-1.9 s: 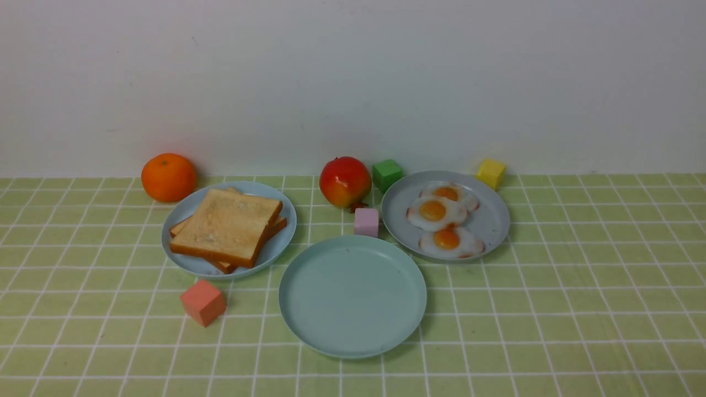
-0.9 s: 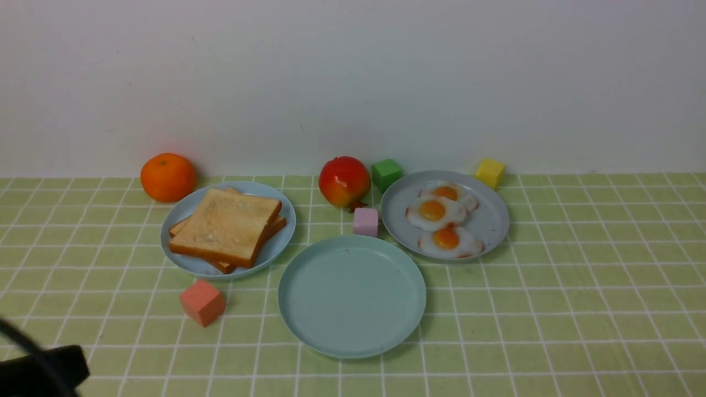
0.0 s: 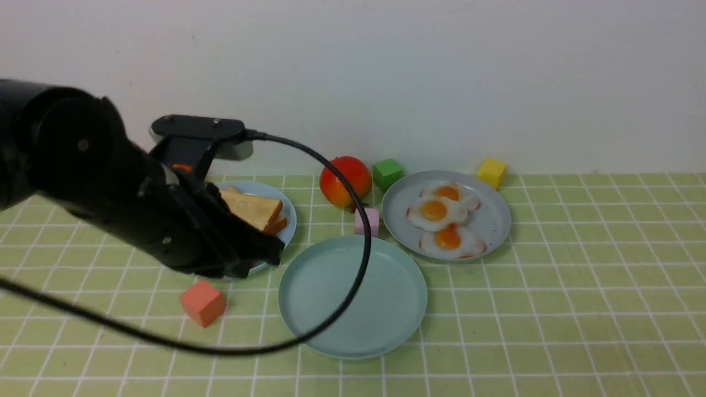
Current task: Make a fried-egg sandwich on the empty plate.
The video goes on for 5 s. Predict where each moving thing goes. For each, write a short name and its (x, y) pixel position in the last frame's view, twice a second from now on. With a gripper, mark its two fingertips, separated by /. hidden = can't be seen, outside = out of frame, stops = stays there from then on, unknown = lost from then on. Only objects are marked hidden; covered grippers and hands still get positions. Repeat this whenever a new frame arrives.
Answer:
toast slice: (226, 226) (226, 226) (226, 226) (217, 229) (207, 218) (267, 225) (353, 271) (351, 283) (353, 298) stops
robot's left gripper: (242, 270)/(242, 270) (239, 203)/(242, 203) (240, 228)/(270, 237) (243, 236)/(259, 242) (231, 205)/(233, 205) (299, 211)/(301, 212) (377, 280)/(379, 282) (366, 278)/(381, 293) (367, 225)/(375, 230) (223, 228)/(223, 228) (99, 317)/(99, 317)
robot's right gripper: outside outside outside outside outside outside outside outside outside (545, 245)/(558, 248) (462, 210)/(481, 222)

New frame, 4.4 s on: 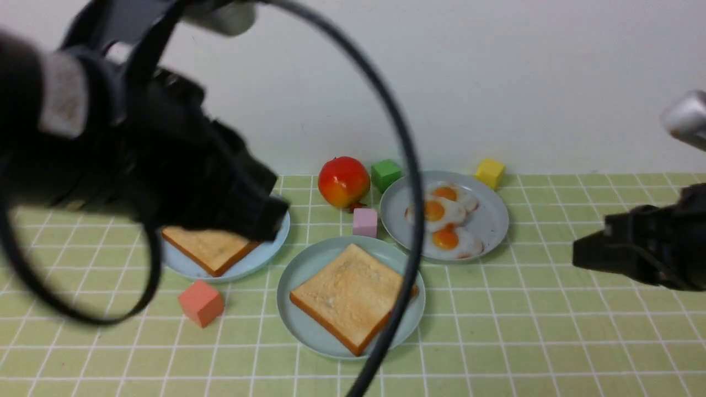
fried egg: (436, 212) (436, 212) (436, 212) (436, 212) (434, 212) (434, 208) (415, 214) (358, 253) (348, 279) (351, 284) (352, 285)
robot's left gripper: (264, 185)/(264, 185) (104, 316)/(104, 316) (103, 317)/(103, 317) (104, 313)/(104, 313) (104, 313)/(104, 313) (105, 314)/(105, 314) (102, 316)/(103, 317) (101, 333)/(102, 335) (98, 357)/(100, 359) outside (227, 295)/(227, 295)
robot's right gripper: (574, 252)/(584, 254) (468, 213)/(489, 223) (457, 204)/(475, 216) (455, 209)/(473, 221) (448, 207)/(464, 221) (454, 210)/(458, 214) (453, 153)/(457, 156) (364, 248)/(370, 250) (363, 269)/(374, 274) (444, 244)/(467, 253) (705, 261)/outside

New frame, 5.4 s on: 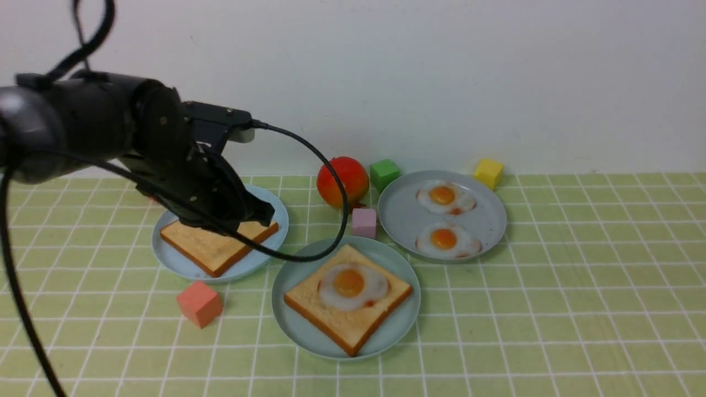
toast slice: (219, 232) (219, 232) (219, 232) (260, 248) (334, 275) (341, 285) (347, 294) stops
robot's left gripper: (233, 228)/(235, 228) (238, 223)/(260, 236) (239, 238)/(255, 249) (251, 189)/(255, 191) (366, 269)/(370, 272) (376, 290)/(379, 293) (379, 289)/(393, 299) (368, 235)/(384, 245) (184, 220)/(184, 220) (90, 386)/(90, 386) outside

